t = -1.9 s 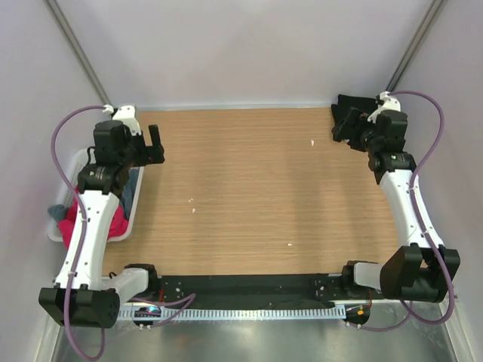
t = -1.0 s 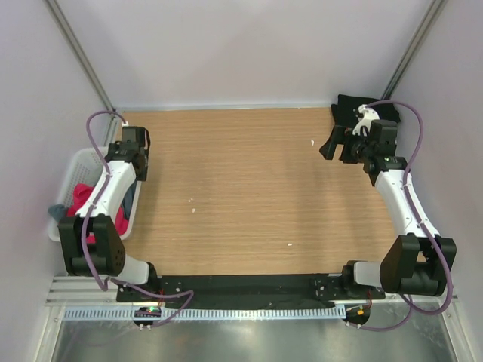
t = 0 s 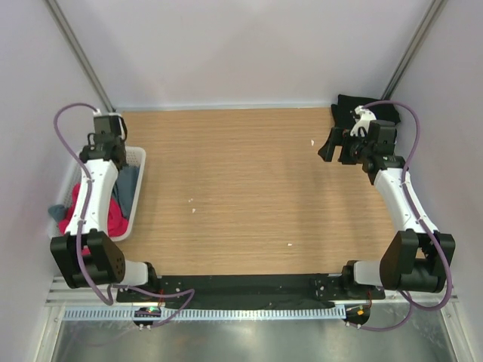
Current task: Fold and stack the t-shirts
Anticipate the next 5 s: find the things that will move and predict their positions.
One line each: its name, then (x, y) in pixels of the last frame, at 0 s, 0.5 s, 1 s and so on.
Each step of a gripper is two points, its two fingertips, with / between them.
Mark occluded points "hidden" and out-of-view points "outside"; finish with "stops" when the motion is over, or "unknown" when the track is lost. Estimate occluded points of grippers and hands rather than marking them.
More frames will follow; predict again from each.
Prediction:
blue-grey t-shirt: (107, 192) (110, 177) (131, 146) (217, 160) (269, 182) (269, 200) (267, 201) (267, 201) (267, 201) (276, 191) (280, 187)
robot's left gripper: (110, 166)/(111, 166) (109, 132)/(109, 132) (109, 50)/(110, 50) (246, 97)/(246, 97) (221, 141)/(240, 163) (194, 184)/(215, 199) (185, 177)/(209, 188) (187, 177)/(211, 188) (187, 176)/(210, 188) (185, 176)/(208, 187) (195, 166)/(217, 178)
robot's right gripper: (320, 152)/(343, 153) (320, 154)/(343, 155) (321, 156)/(344, 157) (324, 155)/(348, 157) (323, 158)/(345, 157) (299, 213)/(310, 194) (301, 216)/(309, 196) (295, 208)/(303, 187) (292, 214)/(297, 199) (289, 177)/(289, 176) (289, 148)/(289, 147)

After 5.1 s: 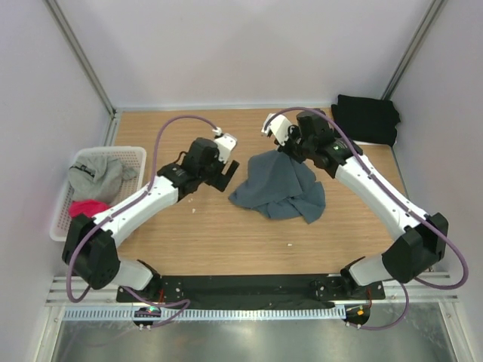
blue-grey t-shirt: (280, 186) (287, 186) (287, 186) (287, 186) (274, 182) (259, 183) (256, 186) stops
robot's left gripper: (207, 165)/(227, 179) (245, 193)/(257, 213) (246, 194)/(254, 211) (248, 195)/(248, 195) (205, 150)/(205, 150) (193, 158)/(195, 159) (227, 169)/(234, 177) (239, 188)/(247, 196) (254, 193)/(261, 202) stops
robot's right gripper: (288, 148)/(289, 147) (287, 144)/(288, 144) (290, 143)/(291, 143) (291, 145)/(292, 145) (290, 145)/(291, 144) (295, 172)/(308, 160) (302, 201)/(311, 191) (310, 197)/(310, 197) stops

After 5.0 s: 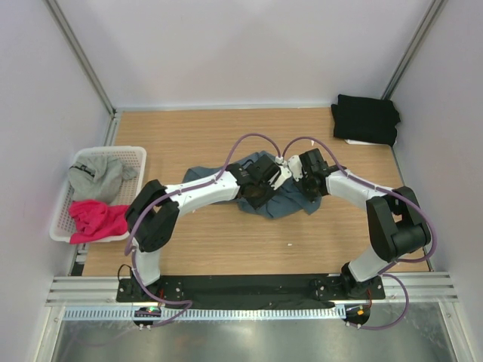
blue-grey t-shirt: (256, 186) (256, 186) (258, 186) (252, 175) (242, 176) (247, 194) (248, 195) (248, 195) (248, 195) (248, 195) (249, 192)
robot's left gripper: (254, 197)/(260, 205) (255, 197)/(257, 200) (247, 185)/(247, 185) (207, 137)/(207, 138) (182, 116)/(182, 116) (191, 141)/(191, 142) (195, 157)/(195, 158) stops
robot's right gripper: (311, 197)/(311, 197) (311, 197)/(311, 197) (312, 195)/(312, 195) (322, 148)/(322, 148) (320, 154)/(321, 153) (296, 165)/(306, 156) (290, 162)/(299, 157) (313, 170)/(323, 166) (302, 178)/(311, 175) (303, 179)/(303, 179) (303, 159)/(303, 159)

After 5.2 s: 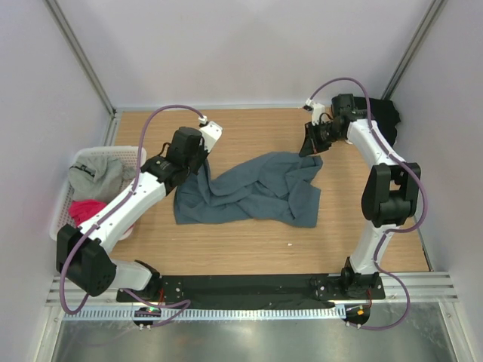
robot's right gripper: (301, 155)/(301, 155) (294, 144)/(294, 144) (288, 143)/(288, 143) (276, 163)/(281, 163) (299, 165)/(305, 164) (306, 177)/(308, 177) (306, 174)/(307, 172) (304, 175)/(305, 174) (300, 176)/(300, 174) (300, 175)/(300, 175) (306, 155)/(306, 155)

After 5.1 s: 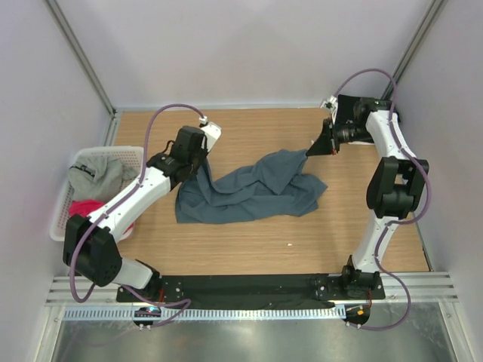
blue-grey t-shirt: (249, 190) (253, 172) (261, 145) (268, 133) (288, 136) (295, 139) (282, 126) (283, 107) (284, 152) (279, 176) (254, 182)
robot's left gripper: (191, 158)/(191, 158) (181, 117)/(181, 117) (161, 81)/(161, 81) (141, 85)/(141, 85) (114, 67)/(115, 67) (136, 66)/(136, 66) (146, 69)/(146, 69) (93, 74)/(94, 74) (103, 59)/(104, 59) (166, 119)/(167, 119) (174, 122)/(175, 122)
robot's right gripper: (306, 154)/(306, 153) (324, 100)/(324, 100) (363, 51)/(363, 51) (408, 53)/(409, 53) outside outside (438, 17)/(439, 17) outside outside (383, 67)/(384, 67) (325, 105)/(325, 105)

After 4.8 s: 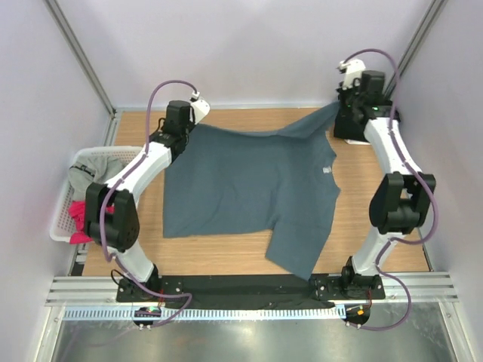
robot's left gripper: (172, 125)/(172, 125) (171, 123)/(172, 123) (163, 132)/(164, 133) (163, 140)/(163, 140) (164, 154)/(164, 154) (164, 164)/(164, 164) (164, 171)/(165, 171) stops
robot's right gripper: (342, 102)/(343, 102) (327, 103)/(327, 103) (336, 104)/(336, 104) (333, 124)/(333, 124) (328, 141)/(328, 141) (326, 148)/(327, 148) (325, 155)/(331, 153) (308, 158)/(318, 152) (292, 179)/(299, 172) (288, 180)/(295, 174) (289, 175)/(295, 168)

